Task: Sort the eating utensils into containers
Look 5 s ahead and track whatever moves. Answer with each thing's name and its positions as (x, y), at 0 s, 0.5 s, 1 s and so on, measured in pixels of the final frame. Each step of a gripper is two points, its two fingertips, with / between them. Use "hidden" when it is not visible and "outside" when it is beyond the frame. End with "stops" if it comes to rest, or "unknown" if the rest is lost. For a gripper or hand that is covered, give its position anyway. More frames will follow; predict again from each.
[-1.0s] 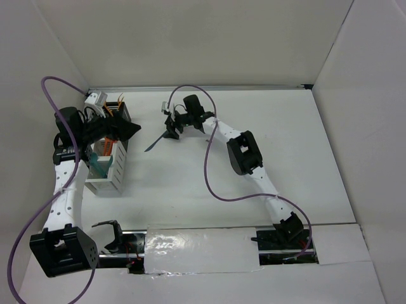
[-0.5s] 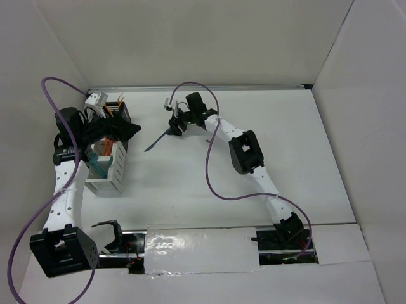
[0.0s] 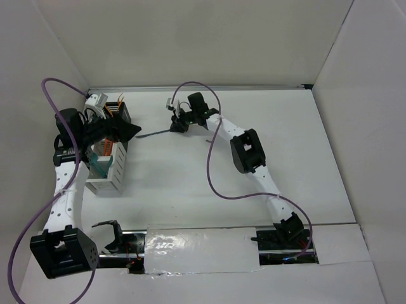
blue plastic knife: (157, 133) (166, 145) (182, 162) (190, 170) (190, 170) (193, 171) (196, 166) (184, 152) (178, 146) (148, 124) (87, 97)
robot's left gripper: (128, 123)/(140, 127) (128, 123)/(141, 127) (141, 128)/(154, 134) (143, 137)/(157, 140) (139, 143)/(154, 144) (139, 146)/(154, 147) (148, 148)/(161, 147) (167, 146)/(179, 143) (180, 143)/(182, 143) (159, 115)/(159, 115) (82, 92)/(83, 92)
robot's right gripper: (170, 132)/(171, 130) (179, 146)/(179, 145) (202, 176)/(204, 175) (202, 177)/(211, 168) (193, 178)/(200, 168) (194, 171)/(195, 170) (200, 172)/(200, 172) (186, 156)/(186, 156) (182, 155)/(182, 155) (196, 144)/(214, 138) (230, 123)/(252, 120)

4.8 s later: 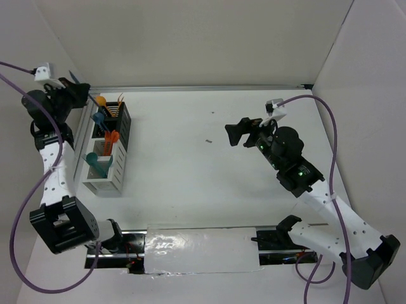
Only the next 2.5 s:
blue plastic knife: (85, 90) (89, 109) (97, 123) stops
robot's left gripper: (89, 84)/(89, 84) (89, 102)/(90, 102) (90, 109)/(99, 110) (70, 94)/(91, 94) (101, 115)/(122, 120) (126, 153)/(143, 160)
robot's right gripper: (227, 125)/(248, 121) (233, 121)/(256, 119) (240, 115)/(262, 117) (238, 116)/(260, 118) (242, 127)/(264, 130) (247, 153)/(267, 158)

